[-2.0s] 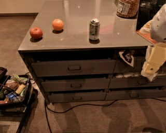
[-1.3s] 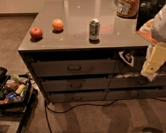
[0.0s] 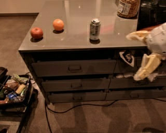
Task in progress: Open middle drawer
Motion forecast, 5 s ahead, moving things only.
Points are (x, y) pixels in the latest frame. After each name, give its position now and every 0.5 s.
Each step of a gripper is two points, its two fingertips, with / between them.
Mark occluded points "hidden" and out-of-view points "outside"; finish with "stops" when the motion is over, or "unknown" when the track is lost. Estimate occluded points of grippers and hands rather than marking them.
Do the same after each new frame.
robot gripper: (127, 37)/(135, 78) (126, 35)/(135, 76) (121, 42)/(128, 83) (113, 54)/(118, 94) (110, 57)/(115, 97) (108, 62)/(110, 100) (106, 68)/(104, 102) (104, 69)/(101, 100) (101, 70)/(99, 99) (98, 76)/(95, 104) (94, 82)/(91, 109)

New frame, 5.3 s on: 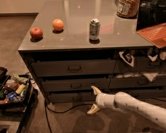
robot gripper: (92, 87)/(88, 113) (89, 85)/(85, 110) (87, 82)/(83, 106) (86, 79)/(82, 102) (87, 80)/(83, 102) (88, 76)/(85, 98) (88, 75)/(85, 96) (88, 75)/(85, 95) stops

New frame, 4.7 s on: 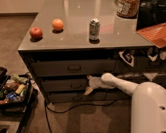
robot gripper: (87, 74)/(84, 94) (88, 74)/(85, 94) (89, 74)/(86, 93) (89, 75)/(86, 93) (88, 76)/(86, 91) (88, 77)/(86, 89) (87, 78)/(86, 85) stops

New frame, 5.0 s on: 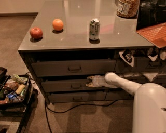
robot gripper: (87, 78)/(86, 85) (87, 78)/(86, 84) (87, 78)/(86, 84) (87, 79)/(86, 87) (87, 79)/(86, 86) (87, 80)/(86, 86) (87, 82)/(86, 87) (86, 86)/(85, 91) (84, 93)/(82, 102) (84, 96)/(81, 108) (87, 88)/(81, 112)

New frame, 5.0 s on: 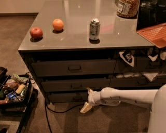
robot gripper: (87, 88)/(81, 112) (85, 85)/(81, 108) (83, 82)/(81, 104) (83, 79)/(81, 102) (83, 78)/(81, 101) (83, 77)/(81, 99) (85, 76)/(82, 98) (87, 75)/(84, 96) (89, 74)/(86, 95) (89, 75)/(86, 93) (89, 76)/(86, 90)

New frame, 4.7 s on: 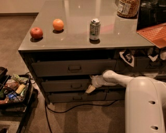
robot gripper: (89, 75)/(86, 92) (89, 76)/(86, 88) (88, 78)/(86, 84) (88, 78)/(86, 84) (88, 78)/(86, 84) (87, 78)/(86, 84) (86, 79)/(86, 83) (86, 79)/(86, 83) (86, 80)/(85, 83) stops

